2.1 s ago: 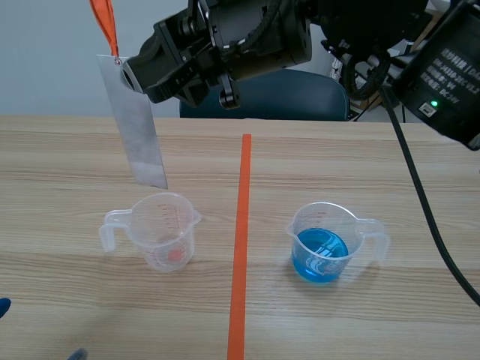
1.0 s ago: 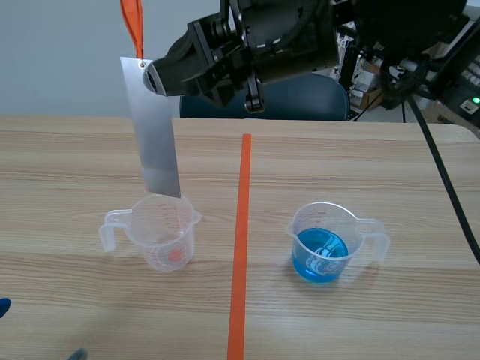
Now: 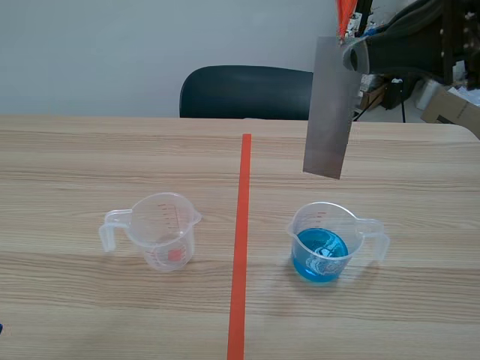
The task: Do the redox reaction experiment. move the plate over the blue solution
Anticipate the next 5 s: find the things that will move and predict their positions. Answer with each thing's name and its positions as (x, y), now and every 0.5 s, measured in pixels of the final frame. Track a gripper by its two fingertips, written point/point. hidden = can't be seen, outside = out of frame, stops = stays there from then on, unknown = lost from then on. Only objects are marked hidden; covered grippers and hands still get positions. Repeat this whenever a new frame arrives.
metal plate with orange ribbon: (332, 101) (363, 130) (372, 113) (368, 118) (357, 124) stops
robot's left gripper: (2, 337)/outside outside outside outside outside (6, 232)/(6, 232) (78, 201)/(78, 201) (108, 168)/(108, 168) (158, 154)/(158, 154) (178, 152)/(178, 152) (217, 145)/(217, 145)
robot's right gripper: (354, 53)/(355, 53) (381, 101)/(381, 101) (404, 70)/(404, 70) (397, 84)/(397, 84) (385, 94)/(386, 93) stops

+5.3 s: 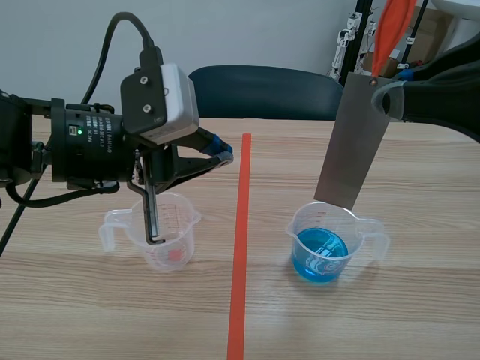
robot's left gripper: (228, 159)/(228, 159) (232, 158)/(232, 158) (232, 158)/(232, 158) (232, 158)/(232, 158) (232, 158)/(232, 158) (235, 155)/(235, 155) (240, 151)/(240, 151) (244, 147)/(244, 147) (243, 147)/(243, 147) (250, 145)/(250, 145) (262, 158)/(262, 158)

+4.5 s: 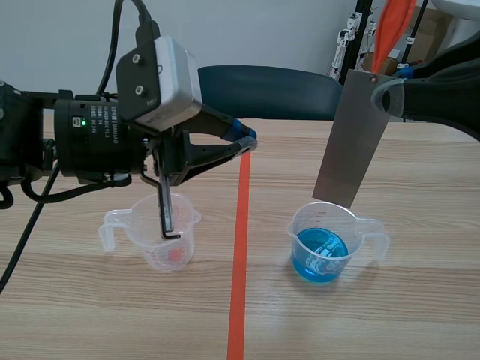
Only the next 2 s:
robot's left gripper: (250, 145)/(250, 145) (262, 158)/(262, 158) stops

